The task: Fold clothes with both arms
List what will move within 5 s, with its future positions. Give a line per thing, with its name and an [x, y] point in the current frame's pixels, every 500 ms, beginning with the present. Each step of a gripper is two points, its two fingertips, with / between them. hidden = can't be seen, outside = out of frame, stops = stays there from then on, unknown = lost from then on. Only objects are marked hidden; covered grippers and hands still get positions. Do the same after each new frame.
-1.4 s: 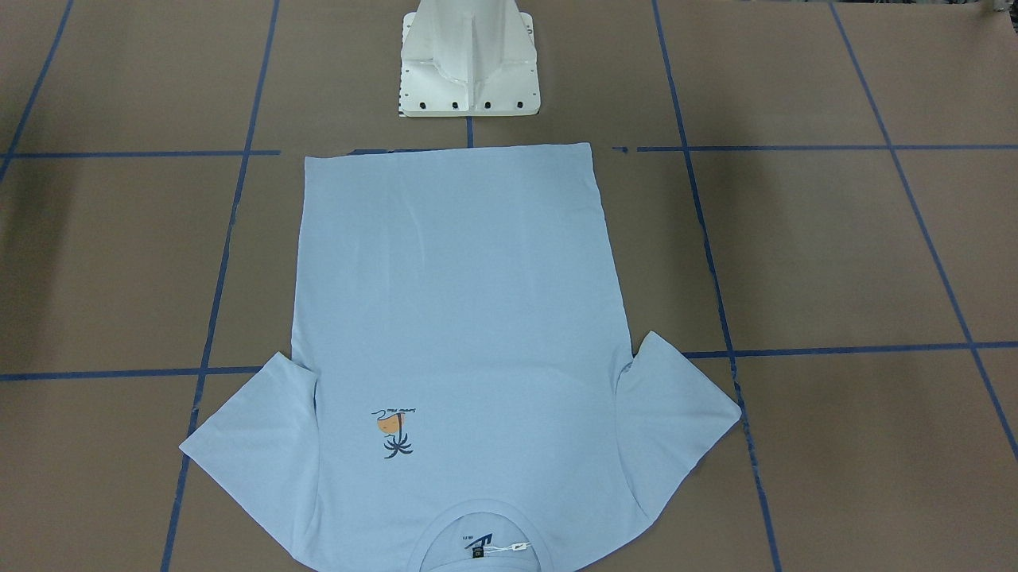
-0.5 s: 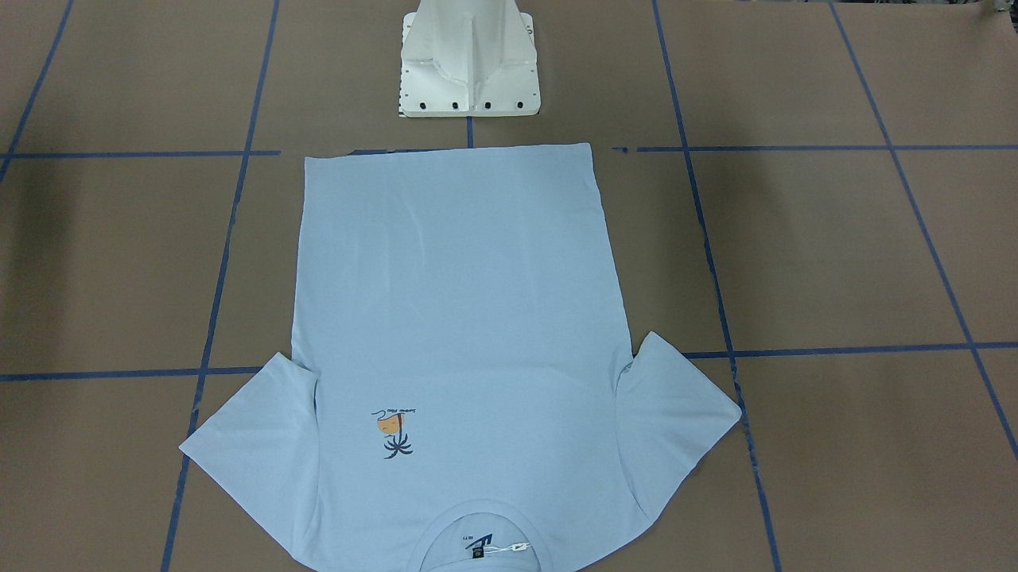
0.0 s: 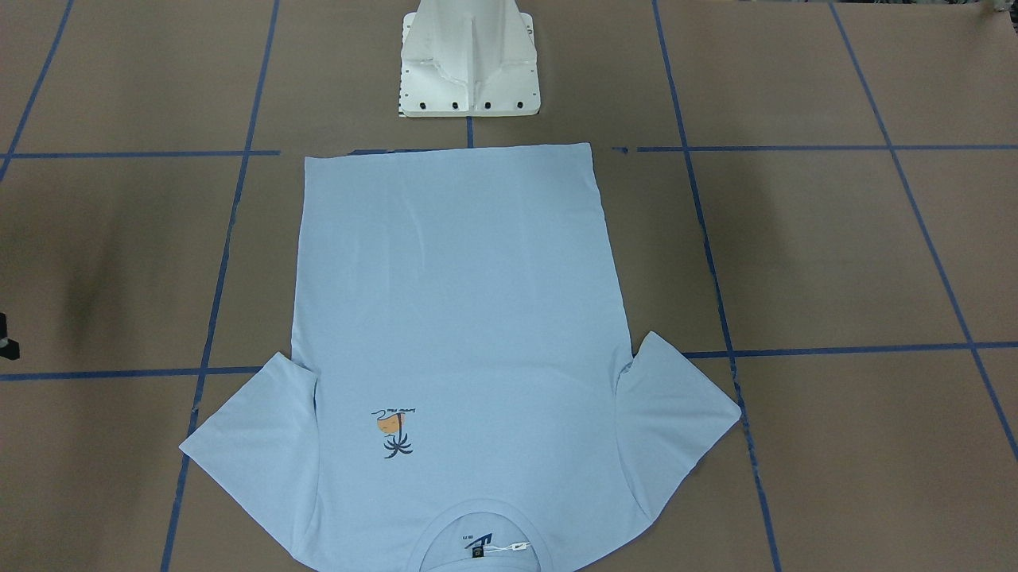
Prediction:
robot's left gripper: outside outside outside outside outside outside outside outside outside outside [1016, 344]/[944, 333]
robot's right gripper: [14, 351]/outside [152, 411]/[84, 435] [211, 430]/[148, 452] [220, 434]/[163, 454] [211, 439]/[174, 451] [197, 445]/[194, 446] [214, 443]/[213, 443] [294, 447]/[293, 447] [378, 482]/[376, 482] [404, 477]/[359, 495] [396, 445]/[327, 463]

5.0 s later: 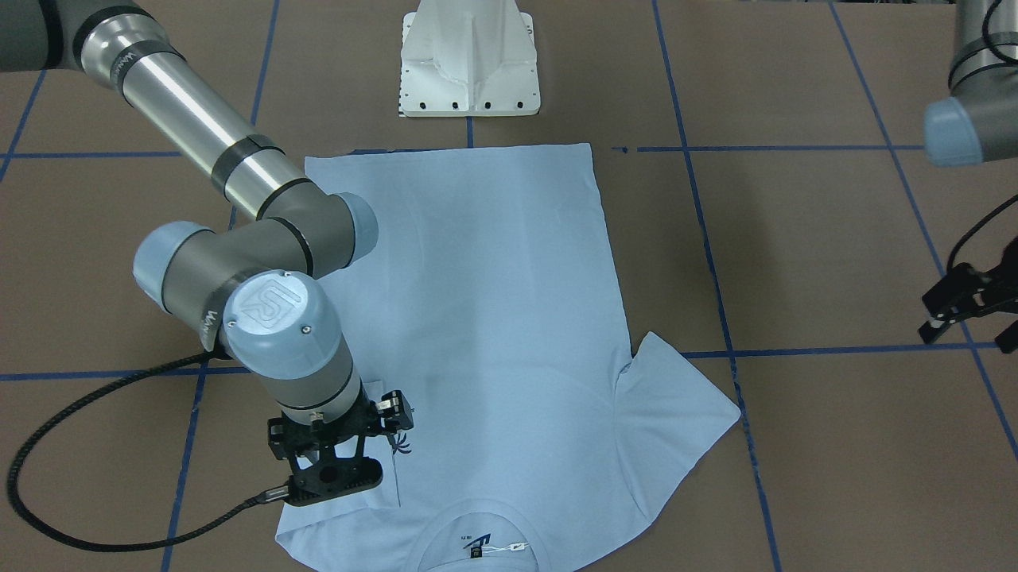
robot's left gripper: [1000, 348]/[928, 338] [831, 378]/[770, 381] [767, 407]/[713, 414] [756, 411]/[707, 418] [738, 419]/[718, 421] [708, 421]/[707, 421] [586, 425]/[585, 426] [550, 442]/[536, 447] [559, 430]/[505, 443] [600, 361]/[542, 368] [683, 265]/[624, 264]
robot's right gripper: [390, 439]/[320, 457] [300, 392]/[228, 398] [271, 368]/[200, 371] [279, 364]/[208, 365] [284, 362]/[215, 363] [284, 363]/[215, 363] [287, 360]/[218, 360] [289, 360]/[220, 359] [297, 358]/[229, 358] [321, 307]/[258, 308] [326, 219]/[272, 218]

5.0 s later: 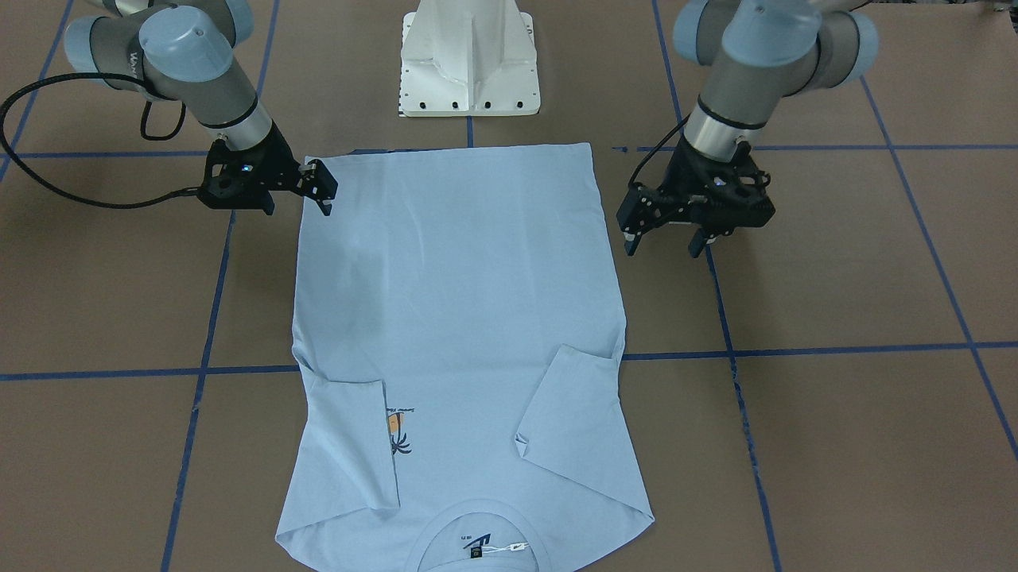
robot's left gripper: [689, 256]/[630, 254] [701, 216]/[643, 211] [701, 215]/[643, 209] [701, 215]/[643, 209] [701, 215]/[642, 209] [700, 215]/[641, 209] [697, 210]/[639, 206] [629, 162]/[581, 166] [604, 142]/[560, 152] stops
robot's right gripper: [327, 213]/[275, 212] [329, 179]/[281, 180] [329, 165]/[280, 167] [335, 164]/[290, 165] [330, 167]/[299, 167] [319, 167]/[310, 167] [319, 162]/[318, 162] [329, 144]/[328, 144] [336, 140]/[335, 140] stops

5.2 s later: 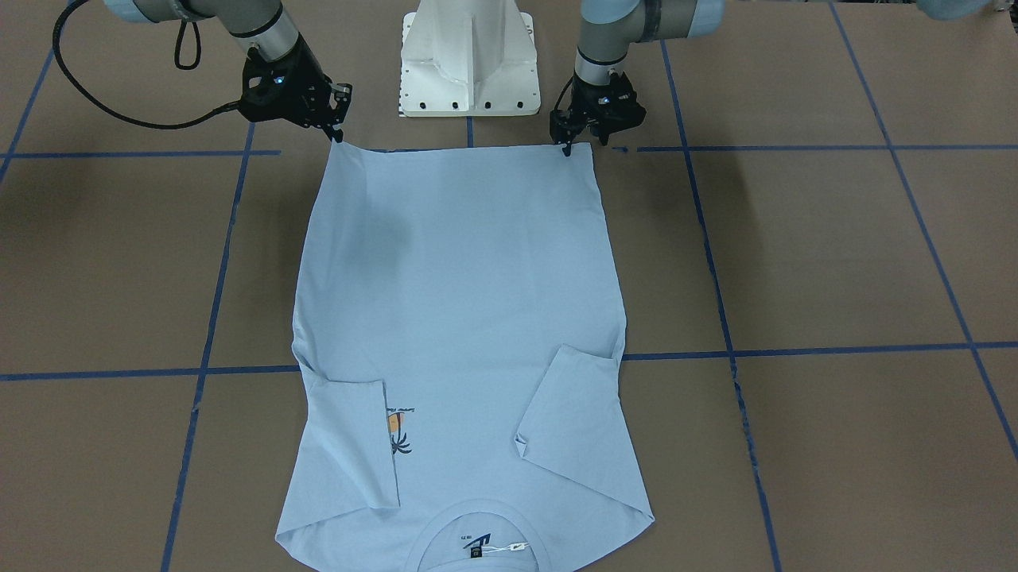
light blue T-shirt: [463, 367] [464, 366] [465, 365] [466, 355] [465, 321] [464, 296] [464, 289] [463, 282] [463, 287] [465, 308] [465, 315]
robot's left gripper: [603, 144]/[567, 154] [593, 147]/[570, 153] [583, 150]/[576, 152] [574, 143]/[573, 143] [580, 102]/[578, 103] [572, 55]/[570, 55] [568, 24]/[566, 23] [583, 65]/[581, 65] [604, 118]/[602, 119] [624, 208]/[622, 208] [636, 299]/[635, 299]
robot's right gripper: [340, 140]/[339, 140] [339, 140]/[338, 141] [339, 141]/[338, 141] [338, 141]/[337, 141] [324, 116]/[323, 116] [317, 52]/[316, 52] [319, 41]/[317, 41] [318, 105]/[317, 105] [312, 181]/[311, 181] [315, 269]/[314, 269] [307, 359]/[305, 358]

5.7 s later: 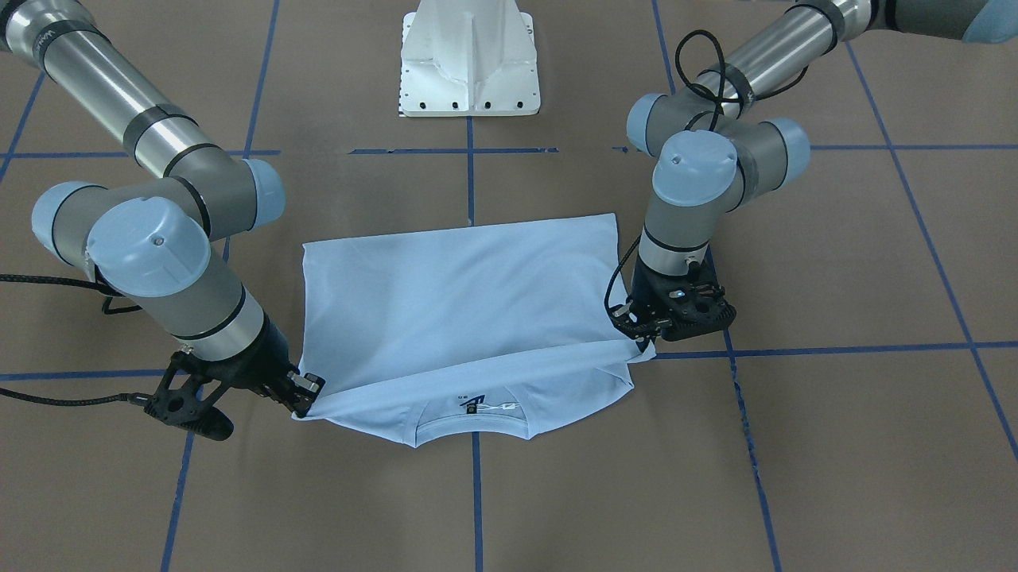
light blue T-shirt: [466, 324] [466, 326] [466, 328] [467, 328] [467, 329] [468, 329] [468, 329] [466, 328] [464, 326] [461, 324] [430, 280]
robot's left gripper: [645, 347]/[643, 348] [637, 355]/[636, 355] [639, 362]/[637, 363] [635, 363]/[630, 364] [653, 353]/[603, 365] [646, 346]/[590, 361] [643, 341]/[586, 355] [641, 340]/[585, 354] [639, 337]/[582, 350] [635, 335]/[578, 348] [631, 330]/[574, 342]
robot's right gripper: [305, 410]/[303, 409] [293, 413]/[291, 413] [292, 413]/[291, 412] [296, 408]/[294, 408] [301, 403]/[265, 396] [315, 326]/[263, 323] [339, 265]/[290, 265] [340, 256]/[296, 254] [333, 254]/[306, 253] [313, 235]/[312, 235] [303, 173]/[303, 173]

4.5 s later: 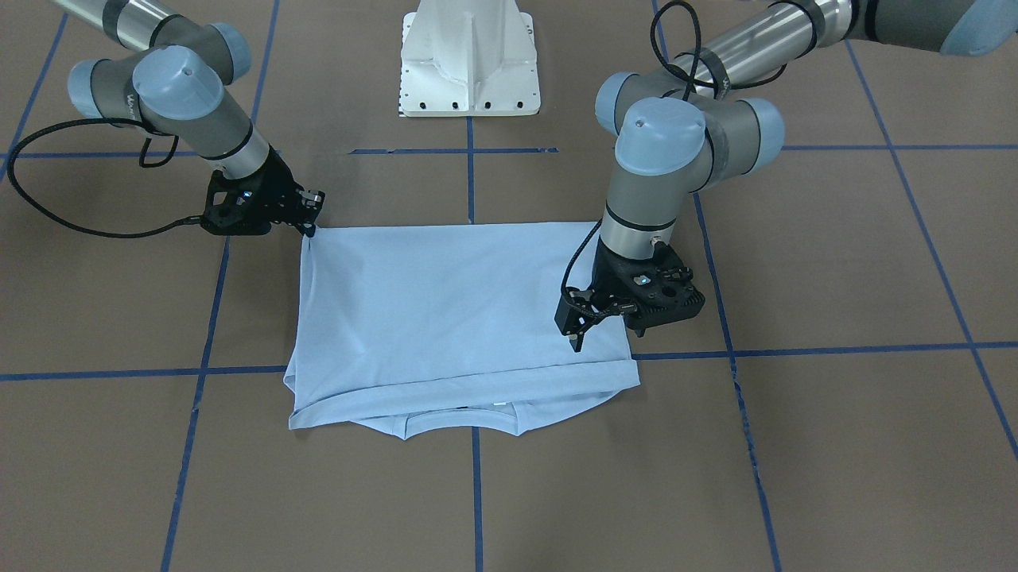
light blue T-shirt: [461, 324] [430, 279] [406, 246] [395, 231] [387, 219] [387, 219] [387, 220] [388, 220] [390, 224] [414, 265] [438, 305]
robot's left gripper: [635, 335]/[578, 348] [631, 330]/[574, 342] [625, 324]/[568, 336] [612, 298]/[557, 307] [581, 226]/[535, 239] [568, 197]/[531, 216] [567, 197]/[536, 214] [552, 206]/[550, 207] [564, 227]/[563, 228] [567, 334]/[567, 334] [581, 436]/[580, 436]
robot's right gripper: [313, 235]/[312, 235] [303, 172]/[303, 172] [314, 103]/[313, 103] [314, 83]/[303, 84] [324, 107]/[280, 111] [321, 130]/[273, 134] [326, 137]/[278, 140] [325, 139]/[278, 142] [323, 141]/[276, 143] [320, 145]/[273, 147] [317, 157]/[269, 158]

